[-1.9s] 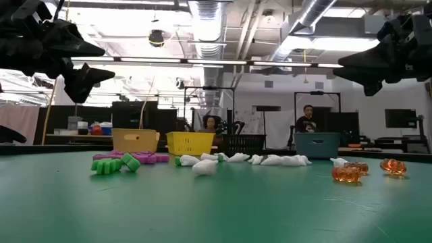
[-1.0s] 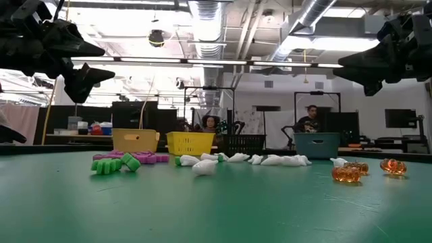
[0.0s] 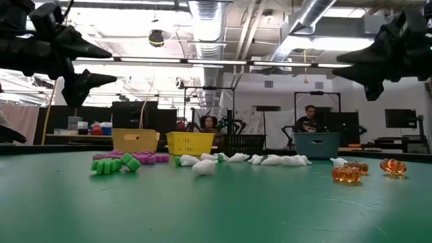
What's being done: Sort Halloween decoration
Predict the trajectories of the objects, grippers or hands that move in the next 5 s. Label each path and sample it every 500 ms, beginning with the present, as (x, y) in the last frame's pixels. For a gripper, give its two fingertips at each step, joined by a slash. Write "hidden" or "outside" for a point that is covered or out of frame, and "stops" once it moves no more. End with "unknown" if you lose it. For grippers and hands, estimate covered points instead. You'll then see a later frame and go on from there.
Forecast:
orange translucent pumpkin: (393, 167) (393, 167) (393, 167) (393, 167) (393, 167) (392, 167) (391, 166) (390, 166) (348, 143) (293, 111) (203, 90)
robot's left gripper: (115, 80)/(111, 57) (117, 84)/(119, 63) (117, 29)/(112, 5) outside outside outside outside outside stops
robot's right gripper: (334, 64)/(331, 76) (333, 49)/(331, 66) outside/(333, 8) (371, 42)/(364, 55) outside/(411, 121) (399, 159)/(378, 156) (412, 187)/(389, 181) (409, 191)/(400, 189) (363, 134)/(363, 134) (289, 102)/(289, 103) (201, 86)/(201, 86)

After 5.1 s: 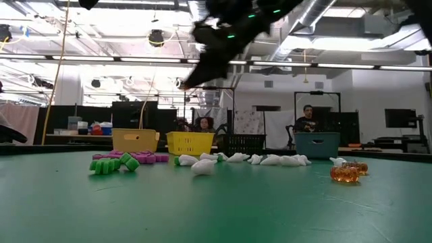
orange translucent pumpkin: (184, 87) (141, 107) (140, 126) hidden hidden hidden hidden hidden hidden hidden hidden
robot's left gripper: outside outside outside outside outside (136, 2)/outside (140, 7)/outside (140, 6)/outside (139, 8)/outside stops
robot's right gripper: (183, 85)/(184, 85) (143, 105)/(144, 105) (142, 120)/(147, 121) (208, 66)/(209, 69) (307, 27)/(307, 36) (345, 70)/(343, 78) (364, 140)/(357, 142) (365, 162)/(352, 161) (362, 163)/(349, 163) (364, 174)/(354, 173) (363, 174)/(358, 173)

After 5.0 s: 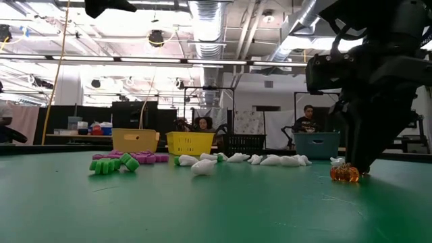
orange translucent pumpkin: (358, 169) (350, 157) (303, 131) hidden hidden (165, 77) hidden hidden hidden hidden hidden
robot's left gripper: (138, 10)/outside (138, 9)/outside (131, 0)/outside outside outside outside outside outside outside outside (135, 5)/outside
robot's right gripper: (363, 174)/(358, 173) (352, 159)/(348, 160) (276, 126)/(276, 127) (216, 92)/(218, 94) (204, 73)/(206, 75) (152, 83)/(154, 85) (140, 116)/(143, 118) (141, 119)/(149, 122) (203, 58)/(205, 64) (300, 33)/(300, 44) (346, 88)/(338, 98)

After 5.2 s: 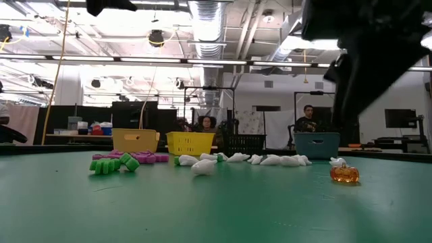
orange translucent pumpkin: (345, 174) (345, 174) (345, 174) (342, 173) (340, 172) (337, 171) (313, 156) hidden hidden hidden hidden
robot's left gripper: (139, 9)/outside (140, 9)/outside (139, 9)/outside (139, 9)/outside (139, 9)/outside (140, 9)/outside (139, 6)/outside outside stops
robot's right gripper: (352, 119)/(340, 126) (345, 140)/(329, 144) (354, 170)/(336, 168) (359, 179)/(340, 175) (345, 179)/(330, 176) (350, 182)/(342, 181) (318, 160)/(313, 159) (226, 117)/(226, 117) (168, 88)/(171, 89) (136, 107)/(140, 107) (141, 110)/(149, 110)

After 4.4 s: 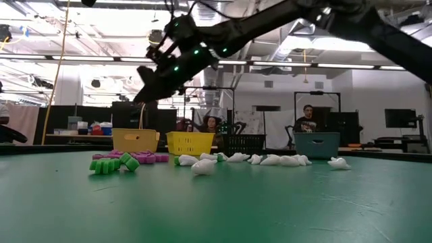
white ghost figure: (340, 163) (340, 163) (340, 163) (340, 163) (340, 163) (340, 163) (340, 163) (339, 163) (338, 161) (317, 162) (310, 164)
robot's left gripper: outside outside outside outside (145, 8)/outside (149, 11)/outside stops
robot's right gripper: (138, 101)/(141, 102) (136, 114)/(144, 114) (223, 35)/(225, 41) (304, 29)/(305, 37) (345, 91)/(339, 98) (354, 152)/(334, 149) (347, 170)/(328, 167) (344, 170)/(336, 169) (339, 167)/(338, 167) (301, 143)/(301, 143) (302, 135)/(300, 138)

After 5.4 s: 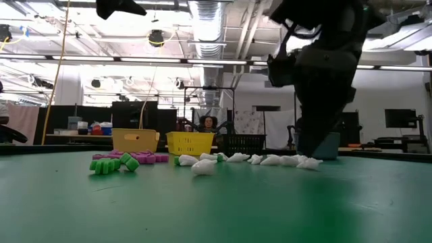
white ghost figure: (310, 164) (310, 164) (311, 164) (309, 157) (288, 130) (236, 128) (225, 157) stops
robot's left gripper: (148, 13)/outside (147, 18)/(152, 2) (146, 19)/(151, 3) (146, 19)/(151, 4) (147, 18)/(151, 4) (147, 17)/(151, 2) (137, 8)/outside (149, 3)/outside (163, 13)/outside (163, 16)/(169, 1) (163, 16)/(168, 2)
robot's right gripper: (302, 150)/(306, 154) (301, 168)/(308, 166) (313, 184)/(319, 181) (311, 170)/(312, 170) (283, 123)/(283, 123) (232, 102)/(232, 102) (222, 86)/(223, 87) (305, 77)/(306, 79) (290, 130)/(301, 134) (281, 163)/(299, 168) (294, 173)/(299, 175)

